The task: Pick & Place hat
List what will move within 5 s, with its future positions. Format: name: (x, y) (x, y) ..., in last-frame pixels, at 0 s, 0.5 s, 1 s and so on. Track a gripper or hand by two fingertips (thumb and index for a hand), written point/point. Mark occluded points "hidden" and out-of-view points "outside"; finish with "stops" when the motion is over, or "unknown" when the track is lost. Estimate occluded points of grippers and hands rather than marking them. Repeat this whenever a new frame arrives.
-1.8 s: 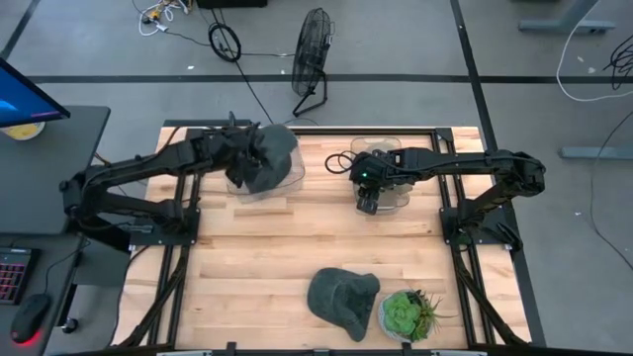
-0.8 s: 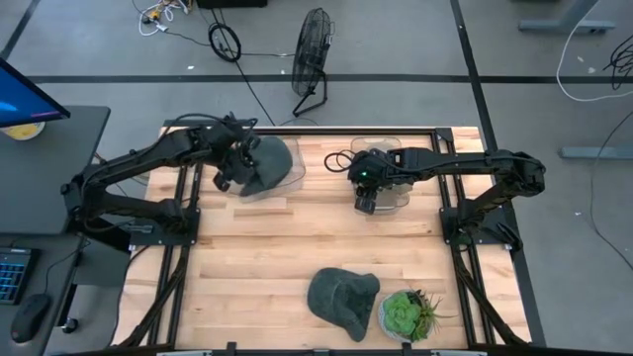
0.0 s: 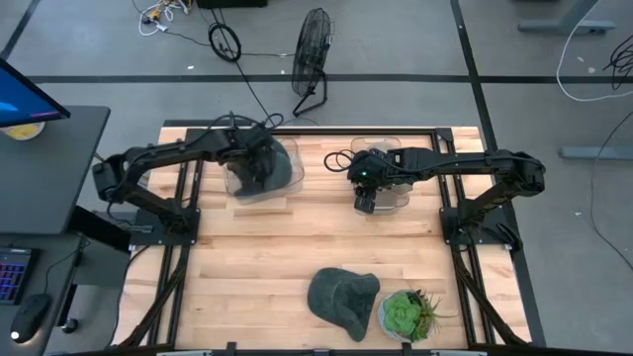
dark green cap: (342, 302) (342, 302) (342, 302) (342, 302) (342, 302) (342, 303) (330, 284) (305, 231) (295, 201) stops
robot's left gripper: (267, 169)/(267, 172) (268, 164)/(267, 177) (263, 152)/(265, 165) (297, 195)/(294, 208) (300, 204)/(296, 217) (299, 210)/(295, 223) (297, 221)/(294, 234) (298, 207)/(300, 220) (299, 187)/(303, 200) (292, 186)/(294, 198) (293, 191)/(293, 192)
robot's right gripper: (355, 190)/(357, 180) (355, 190)/(358, 180) (355, 190)/(358, 180) (356, 226)/(355, 216) (350, 283)/(345, 273) (353, 292)/(348, 282) (343, 275)/(343, 274) (320, 214)/(320, 214) (311, 194)/(312, 193) (312, 204)/(312, 203) (316, 211)/(317, 209)

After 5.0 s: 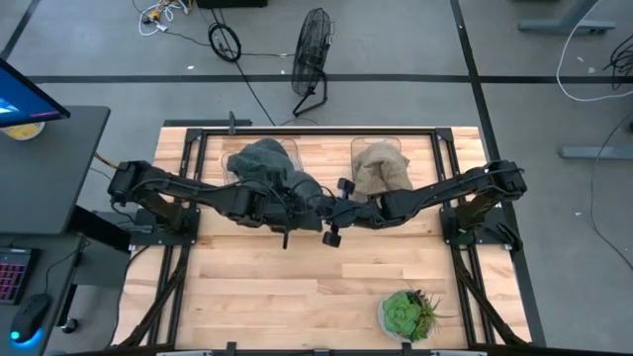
dark green cap: (260, 166) (261, 166) (261, 165) (262, 165) hidden hidden hidden hidden (283, 156) stops
dark green cap: (300, 202) (288, 192) (276, 182) (264, 172) (271, 166) (281, 165) (285, 162) (283, 157) (281, 152) (278, 151) (276, 149)
clear plastic container: (262, 171) (262, 171) (263, 171) (263, 171) (269, 167) (279, 166) (284, 165) (283, 162) (283, 158) stops
human hand: outside outside outside outside outside (0, 319)/(6, 309) (0, 316)/(9, 305) (0, 315)/(11, 304) (0, 313)/(13, 304) (0, 313)/(16, 302) (0, 313)/(18, 302)
robot's left gripper: (293, 191)/(293, 192) (270, 172)/(269, 172) (247, 155)/(247, 155) (263, 165)/(262, 166) (273, 155)/(272, 155) (283, 158)/(282, 160) (285, 150)/(284, 161) (286, 163)/(290, 177) (274, 170)/(274, 171) (269, 170)/(269, 170) (260, 164)/(260, 164)
robot's right gripper: (316, 211)/(317, 209) (320, 215)/(323, 206) (321, 215)/(323, 205) (321, 214)/(324, 205) (321, 214)/(323, 204) (321, 214)/(324, 204) (321, 214)/(324, 205) (322, 214)/(325, 205) (322, 214)/(325, 205) (323, 215)/(325, 205) (349, 206)/(352, 196)

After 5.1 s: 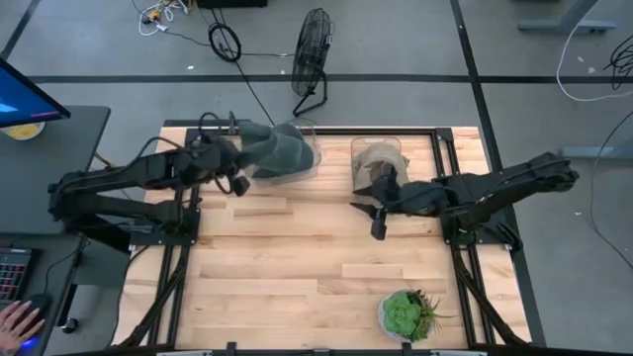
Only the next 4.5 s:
robot's left gripper: (252, 157)/(252, 157) (263, 159)/(264, 160) (263, 153)/(270, 163) (236, 147)/(242, 157) (250, 181)/(253, 192) (245, 186)/(247, 196) stops
robot's right gripper: (351, 204)/(354, 193) (345, 211)/(346, 201) (345, 212)/(347, 201) (353, 207)/(354, 196) (375, 207)/(375, 197) (392, 206)/(392, 197) (392, 208)/(392, 199) (389, 214)/(390, 205) stops

